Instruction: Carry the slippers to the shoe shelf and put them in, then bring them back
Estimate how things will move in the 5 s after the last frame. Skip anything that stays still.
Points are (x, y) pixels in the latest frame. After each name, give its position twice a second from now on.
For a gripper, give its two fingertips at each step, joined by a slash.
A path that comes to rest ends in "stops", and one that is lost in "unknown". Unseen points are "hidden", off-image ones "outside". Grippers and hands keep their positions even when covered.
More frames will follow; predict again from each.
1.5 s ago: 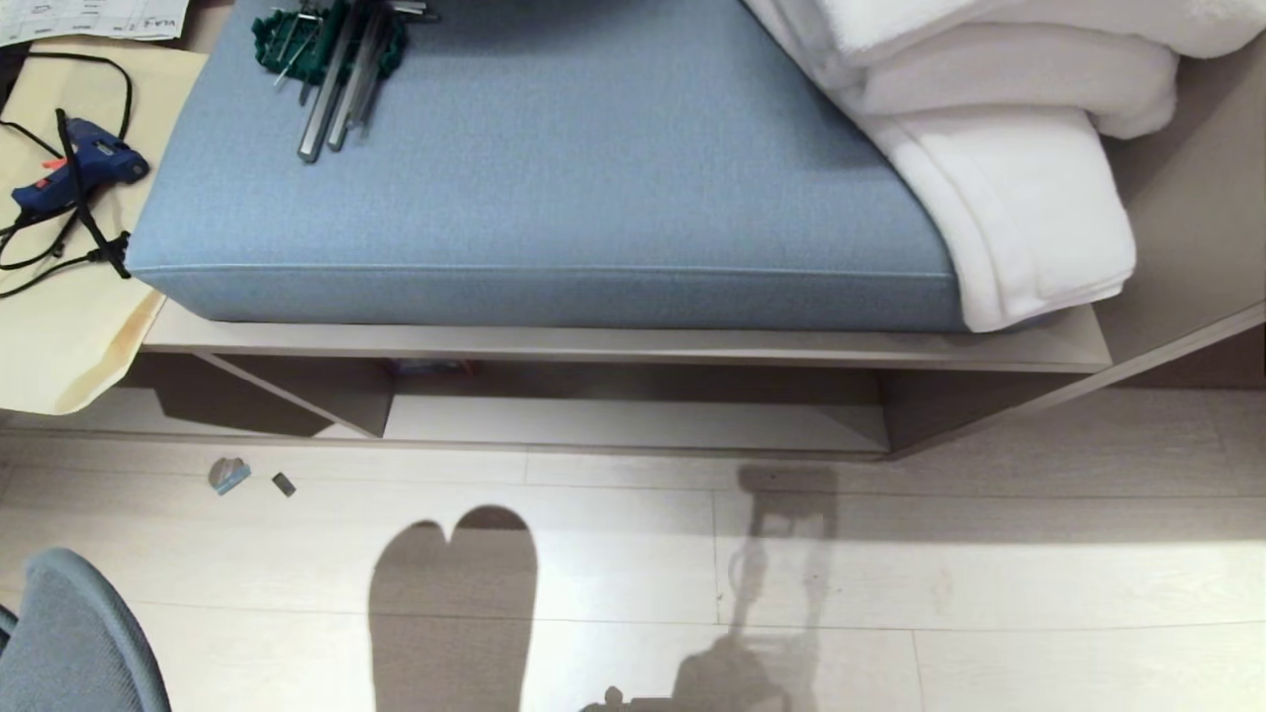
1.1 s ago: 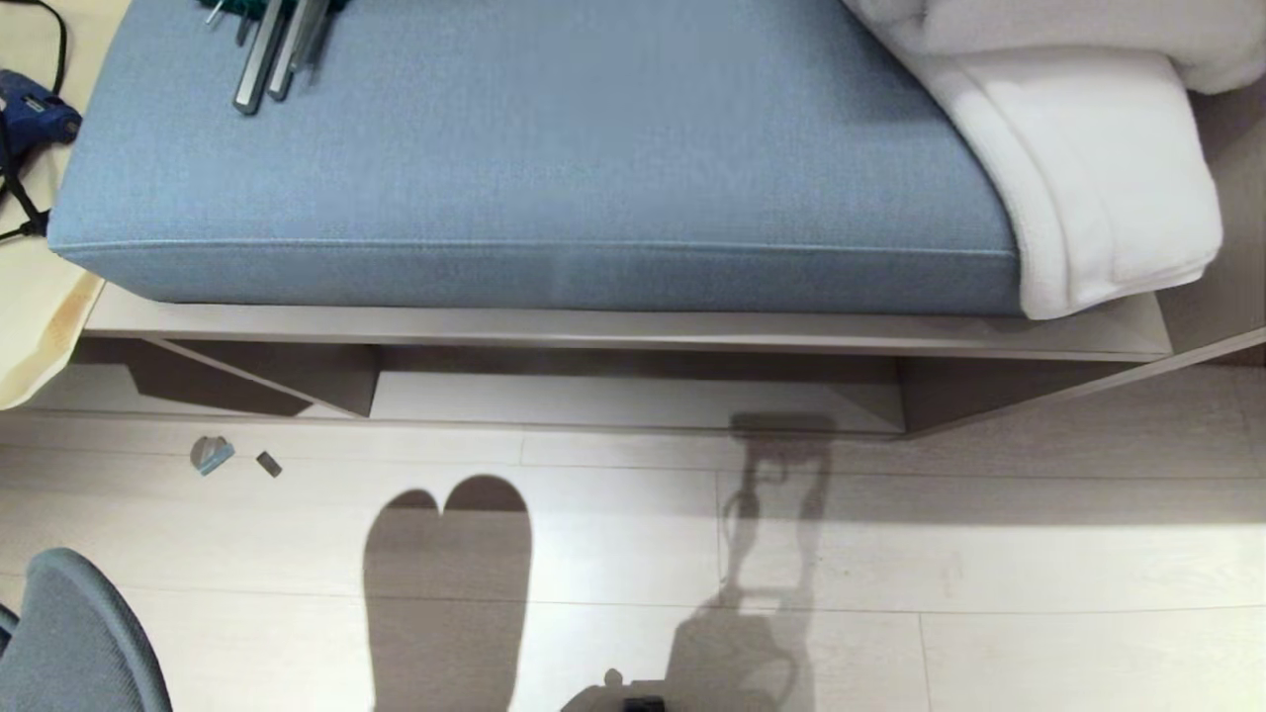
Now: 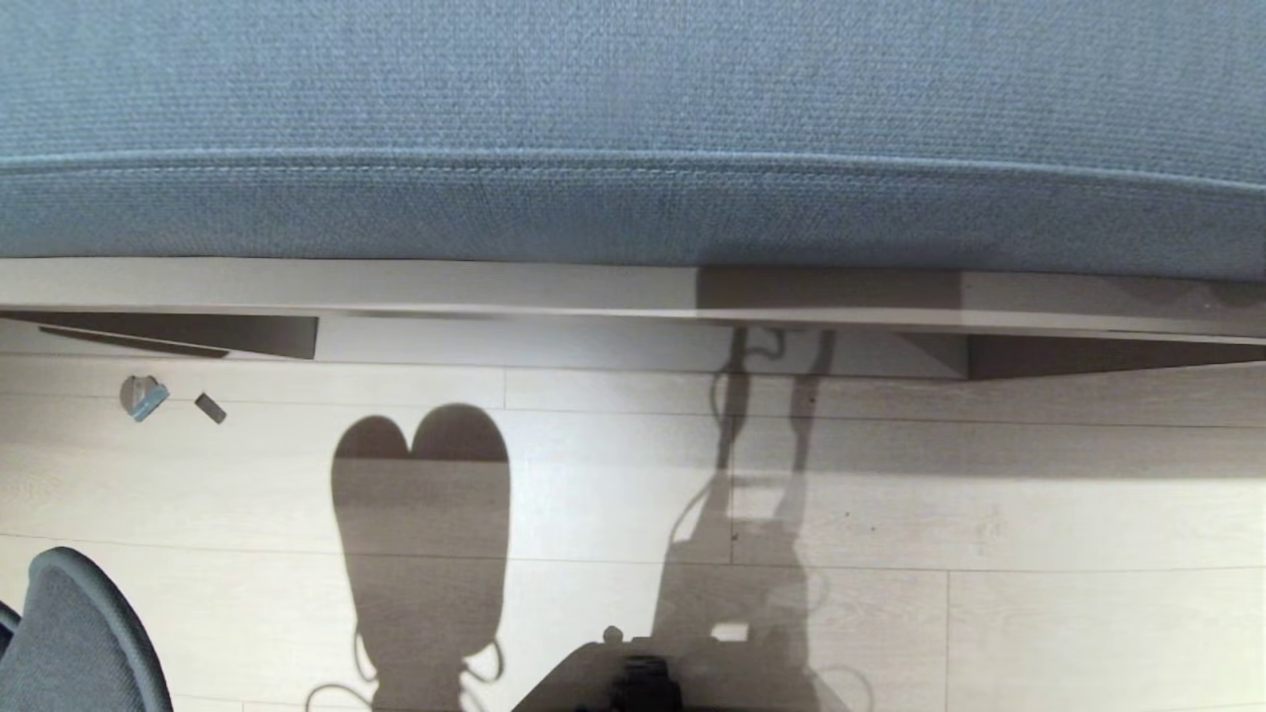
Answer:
gray slipper: (75, 663) (77, 663) (86, 661) (100, 657) (181, 634) (269, 631) (336, 568) (428, 496) (468, 461) (501, 394) (525, 347)
gray slipper: (4, 637) (6, 637) (11, 627) (19, 612) (76, 550) (162, 578) (226, 520) (320, 455) (364, 426) (393, 378) (412, 338)
robot's left gripper: outside outside outside outside (164, 588)/(170, 591) (243, 597)/(248, 601) (305, 505)/(310, 508) (411, 413)/(416, 415) (435, 403)/(440, 405) (448, 366)/(453, 367) (475, 321)/(480, 321)

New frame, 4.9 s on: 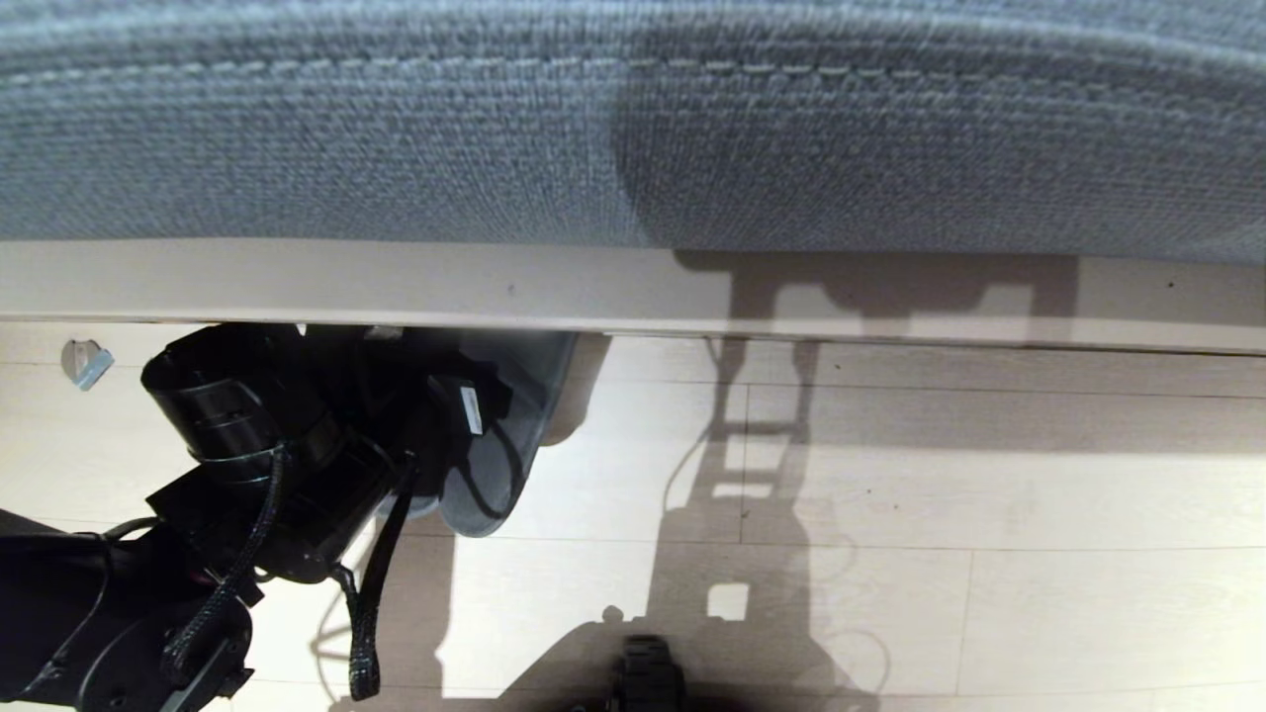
gray slipper: (520, 352) (545, 311) (562, 274) (566, 268) (548, 307) (542, 302) (540, 299) (540, 298) (544, 292) (569, 255) (584, 219)
gray slipper: (408, 342) (434, 305) (452, 270) (455, 264) (427, 303) (419, 298) (417, 295) (417, 294) (421, 288) (450, 251) (471, 217)
robot's left gripper: (469, 325)/(474, 326) (503, 301)/(508, 301) (512, 262)/(517, 262) (511, 263)/(516, 262) (491, 299)/(496, 298) (480, 284)/(485, 284) (483, 278)/(489, 278) (485, 277)/(490, 277) (492, 269)/(497, 269) (517, 231)/(522, 231) (528, 185)/(533, 184)

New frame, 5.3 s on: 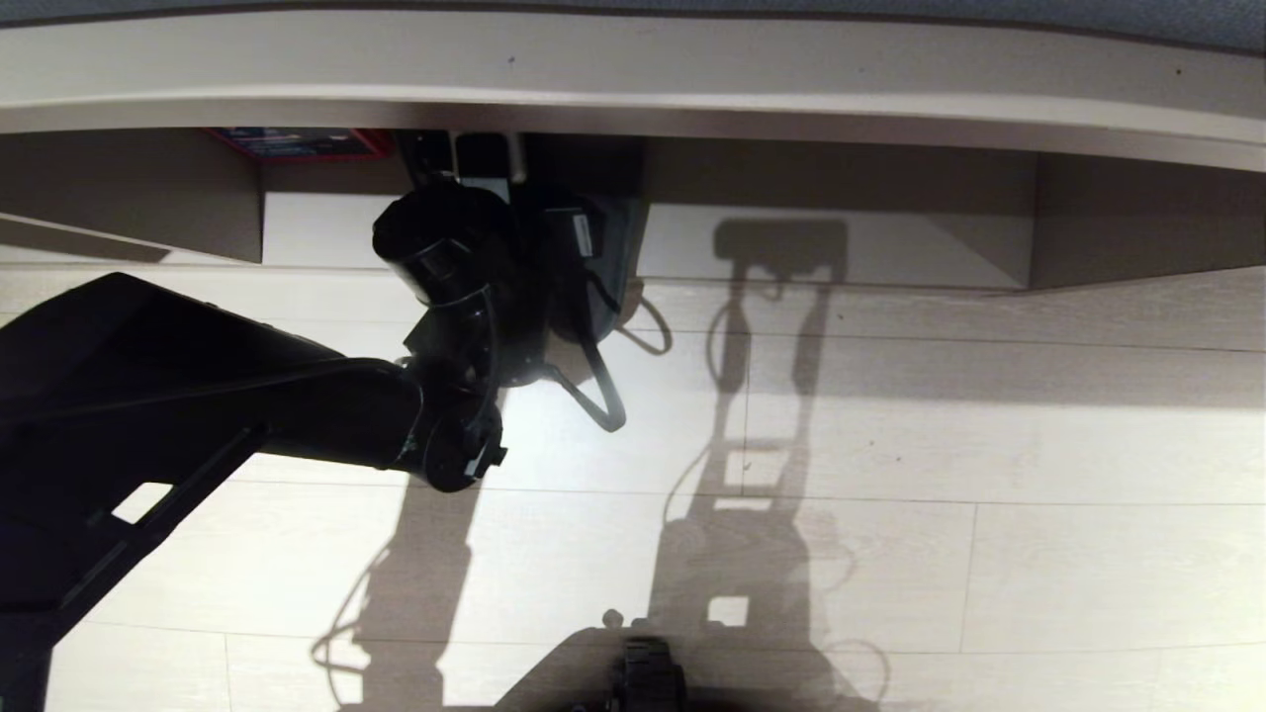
gray slipper: (594, 196) (597, 188) (587, 179) (582, 174) (577, 169) (603, 173) (615, 177) stops
robot's left gripper: (541, 163)/(546, 163) (559, 168)/(564, 168) (543, 147)/(548, 147) (544, 157)/(549, 157) (527, 139)/(543, 138) (510, 152)/(579, 151) (509, 159)/(600, 158) (494, 164)/(596, 165) (483, 172)/(593, 177) (474, 133)/(592, 131) (497, 147)/(613, 155)

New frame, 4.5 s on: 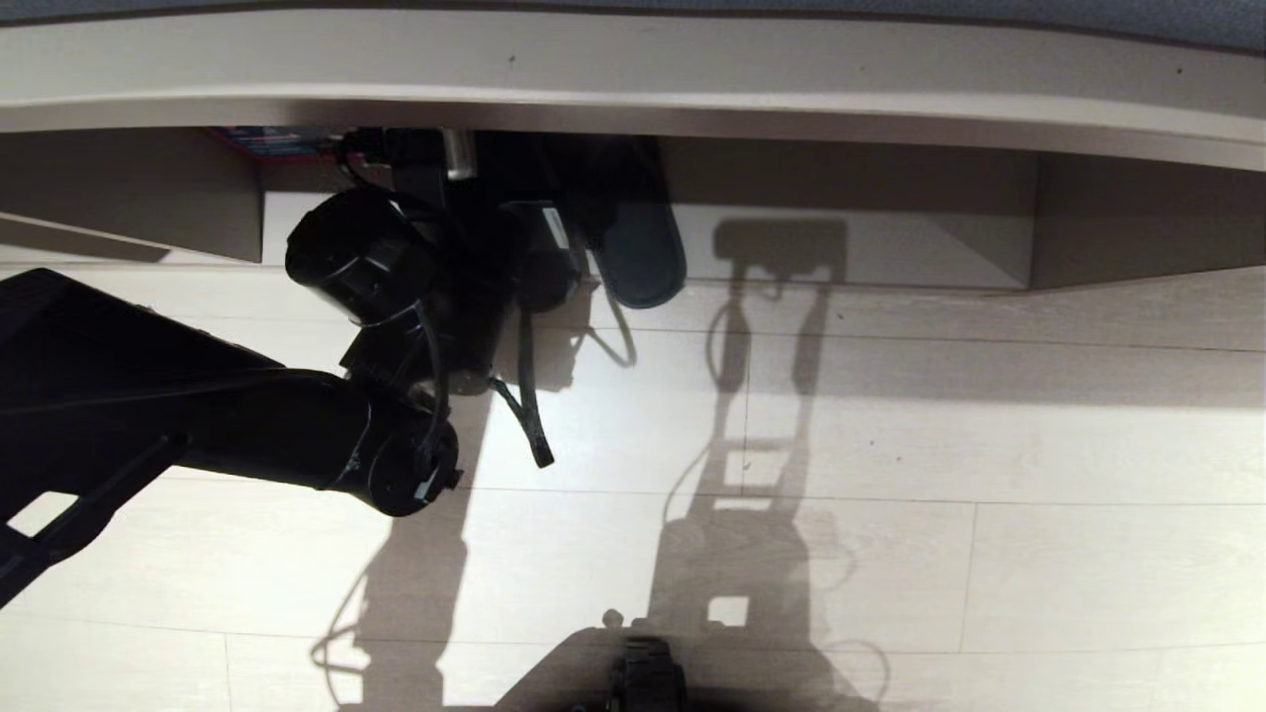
gray slipper: (506, 186) (503, 195) (521, 205) (527, 209) (524, 205) (520, 202) (508, 171) (495, 137) (491, 132) (491, 129) (482, 113)
robot's left gripper: (475, 135)/(592, 134) (492, 145)/(609, 151) (525, 186)/(633, 200) (521, 213)/(627, 231) (505, 215)/(615, 234) (507, 165)/(616, 177) (496, 141)/(600, 148) (474, 96)/(591, 102) (482, 120)/(600, 130) (482, 121)/(598, 121) (449, 95)/(567, 91)

